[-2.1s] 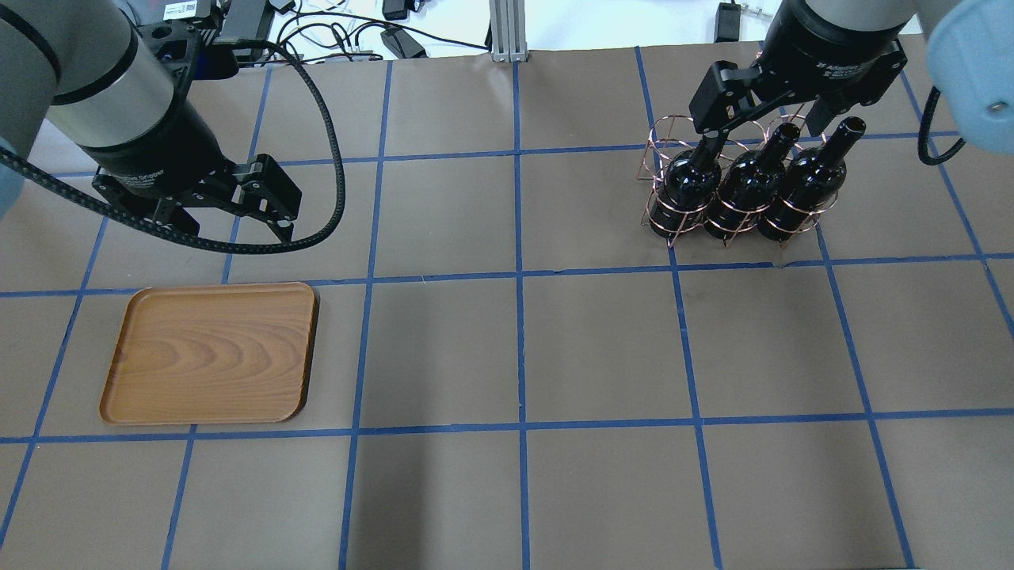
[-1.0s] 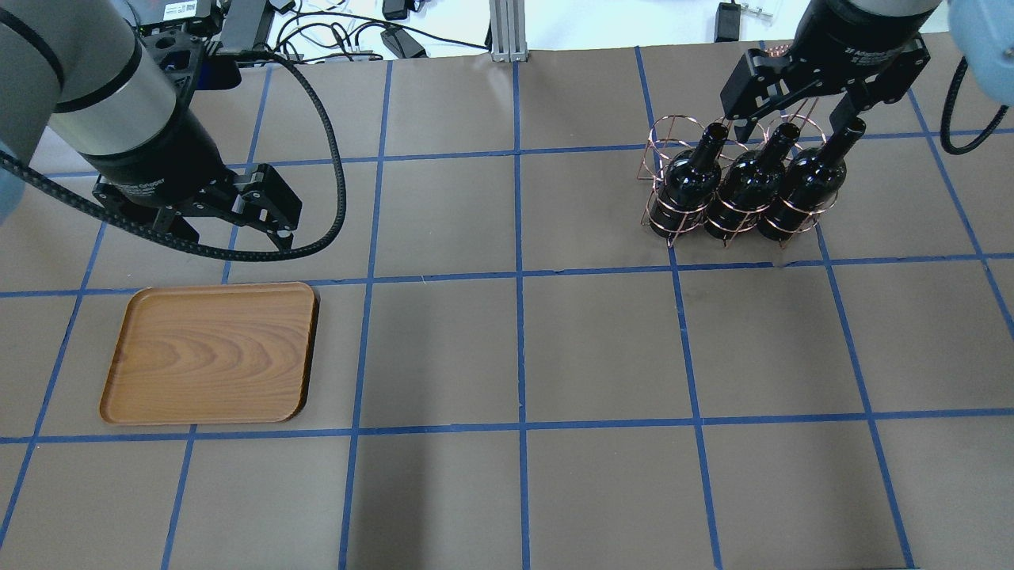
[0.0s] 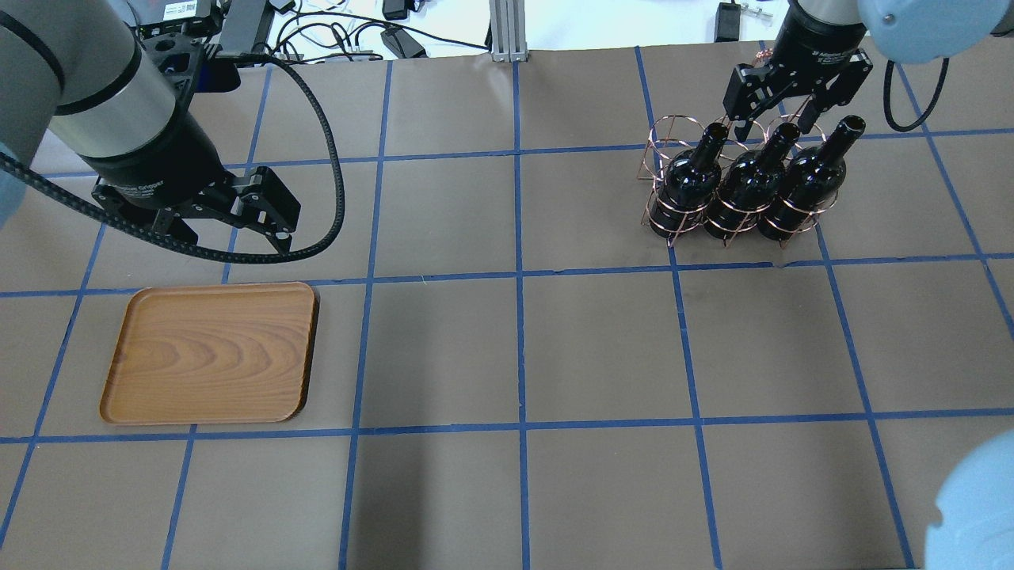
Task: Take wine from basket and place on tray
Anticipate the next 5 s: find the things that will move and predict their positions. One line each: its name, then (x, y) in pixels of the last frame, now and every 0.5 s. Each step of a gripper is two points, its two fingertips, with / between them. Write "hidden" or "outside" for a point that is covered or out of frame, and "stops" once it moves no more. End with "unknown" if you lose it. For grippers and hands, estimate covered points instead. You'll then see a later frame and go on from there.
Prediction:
dark wine bottle: (751, 182) (751, 182) (753, 179) (767, 164) (776, 176) (696, 251) (544, 275) (421, 295) (385, 301) (378, 298) (377, 296)
robot's left gripper: (197, 247)/(283, 247) (197, 247)/(283, 247) (195, 247)/(282, 247) (192, 246)/(279, 245) (187, 244)/(274, 242) (150, 235)/(236, 233) (104, 228)/(188, 230) (72, 233)/(156, 235) (76, 238)/(159, 240) (77, 241)/(159, 242) (95, 238)/(176, 239)
robot's right gripper: (741, 136)/(802, 128) (746, 147)/(790, 141) (761, 149)/(787, 145) (781, 123)/(807, 120) (823, 110)/(856, 107) (695, 212)/(727, 212) (503, 254)/(531, 259) (396, 263)/(421, 271) (359, 276)/(383, 284) (343, 268)/(385, 284) (403, 162)/(479, 188)

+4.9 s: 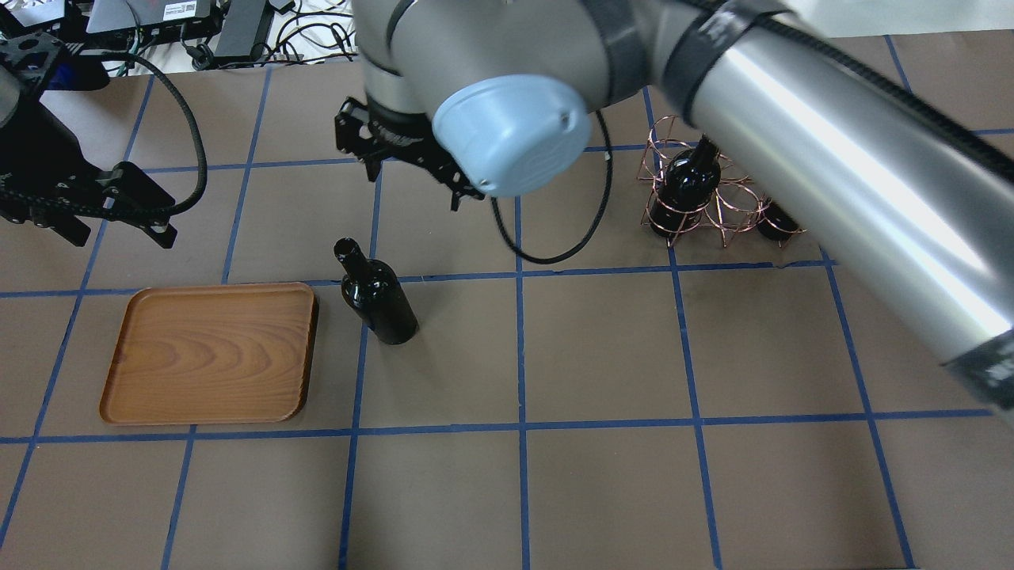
robot's left gripper: (89, 238)/(170, 240) (170, 238)/(252, 243) (257, 249)/(337, 259) (298, 260)/(371, 271) (317, 264)/(381, 274) (326, 273)/(383, 282) (335, 279)/(377, 285) (350, 281)/(365, 283) (352, 279)/(355, 280) (321, 269)/(377, 279) (321, 269)/(383, 278)
robot's right gripper: (383, 178)/(457, 205) (530, 146)/(617, 159) (641, 173)/(739, 168) (674, 156)/(770, 149) (691, 139)/(788, 134) stops

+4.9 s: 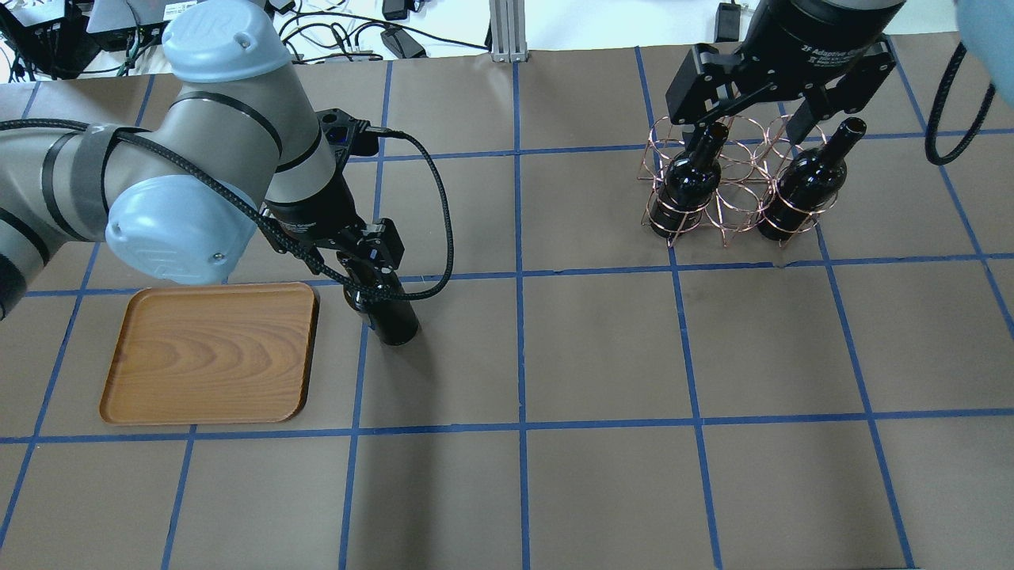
dark wine bottle: (380, 296) (380, 296) (380, 296) (376, 291) (362, 282) (276, 279) (201, 286) (184, 313) (175, 330) stops
robot's left gripper: (319, 267)/(383, 277) (332, 273)/(378, 280) (338, 275)/(376, 281) (347, 277)/(370, 280) (326, 261)/(350, 264) (234, 244)/(258, 248) (147, 260)/(171, 265) (122, 295)/(145, 299) (120, 302)/(143, 306) (109, 302)/(147, 309) (54, 288)/(135, 292)

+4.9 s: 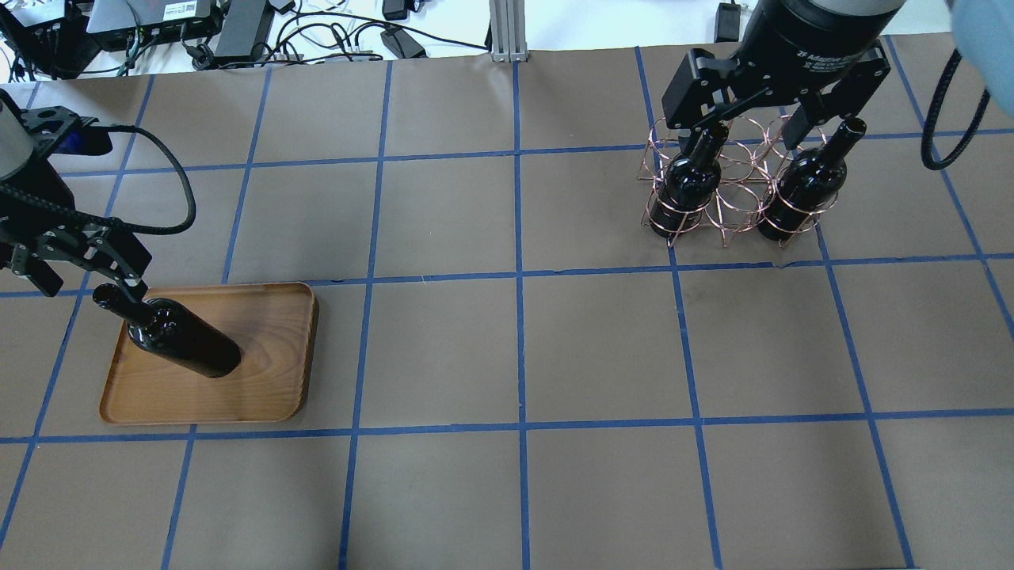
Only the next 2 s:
robot's left gripper: (61, 291)/(138, 297) (74, 268)/(161, 269) (158, 240)/(247, 241) (199, 236)/(287, 232) (202, 239)/(290, 236)

